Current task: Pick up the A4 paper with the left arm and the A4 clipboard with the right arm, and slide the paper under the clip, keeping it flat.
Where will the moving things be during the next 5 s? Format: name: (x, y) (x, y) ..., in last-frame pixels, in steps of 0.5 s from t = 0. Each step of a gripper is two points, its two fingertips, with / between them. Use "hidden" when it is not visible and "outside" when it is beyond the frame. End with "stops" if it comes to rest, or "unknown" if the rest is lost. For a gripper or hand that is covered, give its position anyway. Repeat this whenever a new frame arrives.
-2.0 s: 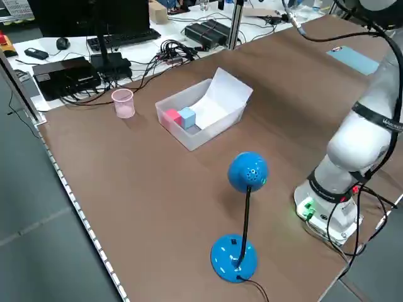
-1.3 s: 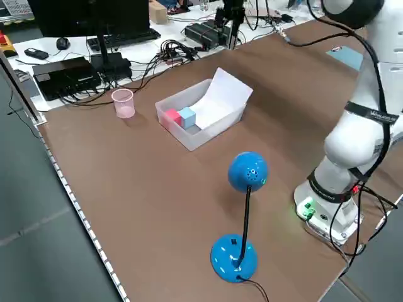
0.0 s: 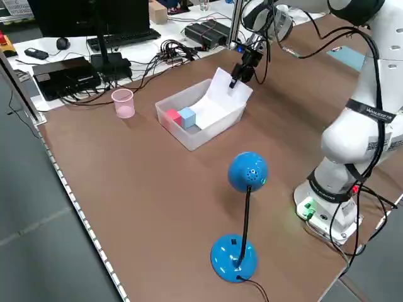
white A4 paper sheet: (219, 101) (219, 101) (219, 99) (219, 96) (222, 88) (229, 69) (235, 50) (243, 43) (252, 43) (261, 43) (262, 39)
light blue clipboard: (355, 60) (355, 60) (355, 60) (355, 60) (355, 60) (355, 60) (355, 60) (355, 60) (355, 60) (355, 60) (354, 52)
left gripper: (231, 87)/(241, 82) (230, 91)/(234, 88) (230, 89)/(233, 87) (230, 85)/(233, 83) (232, 75)/(235, 73) (238, 54)/(241, 52) (244, 33)/(246, 31) (251, 24)/(254, 22) (260, 23)/(262, 21) (269, 22)/(270, 20) (270, 19)/(271, 17)
right gripper: outside outside outside outside (331, 44)/(344, 49) (331, 46)/(343, 50) (331, 47)/(342, 51) (332, 47)/(341, 51) (332, 48)/(339, 51) (333, 48)/(338, 50) (329, 45)/(334, 46)

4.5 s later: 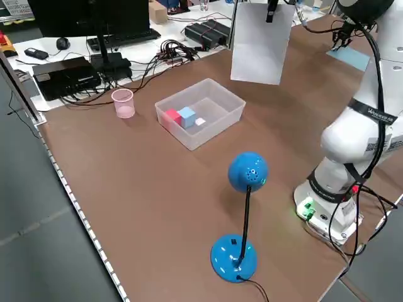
white A4 paper sheet: (261, 43) (262, 39) (262, 35) (263, 33) (265, 30) (265, 31) (264, 32) (262, 33) (261, 33) (258, 33) (256, 31)
light blue clipboard: (355, 60) (354, 52) (354, 43) (343, 47) (329, 54) (313, 68) (303, 81) (297, 88) (293, 94) stops
left gripper: (269, 22)/(270, 20) (270, 19)/(271, 17) (271, 15)/(272, 13) (272, 12)/(272, 10) (274, 8)/(273, 6) (273, 9)/(272, 7) (272, 11)/(271, 9) (271, 12)/(270, 10) (270, 13)/(268, 11) (266, 12)/(264, 11) (264, 11)/(262, 9)
right gripper: (333, 48)/(338, 50) (329, 45)/(334, 46) (326, 42)/(329, 42) (313, 44)/(318, 45) (299, 49)/(304, 50) (285, 60)/(290, 62) (276, 70)/(281, 71) (271, 75)/(276, 77) (266, 78)/(272, 82) (264, 71)/(274, 81) (266, 59)/(278, 72)

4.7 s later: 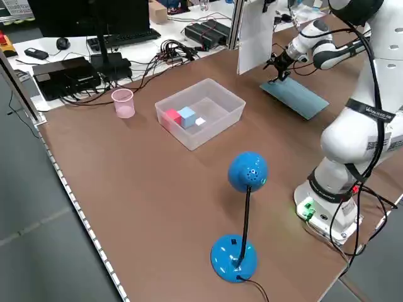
white A4 paper sheet: (256, 33) (255, 30) (255, 26) (259, 34) (266, 49) (268, 55) (271, 58) (279, 64) (286, 70) (287, 74) (287, 77)
light blue clipboard: (294, 98) (291, 96) (288, 95) stops
left gripper: (264, 12)/(263, 11) (264, 10)/(262, 9) (263, 8)/(261, 6) (267, 16)/(265, 14) (275, 30)/(273, 28) (279, 36)/(277, 34) (284, 41)/(282, 39) (295, 53)/(293, 50) (307, 65)/(305, 62) (305, 67)/(303, 64) (304, 69)/(302, 66)
right gripper: (264, 69)/(275, 81) (267, 53)/(280, 65) (271, 38)/(285, 49) outside outside outside outside outside outside outside outside

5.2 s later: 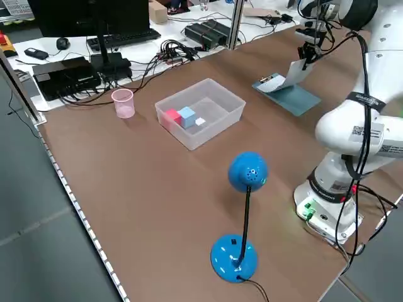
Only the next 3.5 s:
white A4 paper sheet: (287, 79) (285, 78) (286, 83) (289, 89) (291, 96) stops
left gripper: (303, 70)/(302, 67) (299, 67)/(297, 65) (300, 58)/(295, 53) (301, 46)/(293, 39) (302, 35)/(292, 25) (285, 19)/(275, 17) (267, 3)/(259, 9) outside

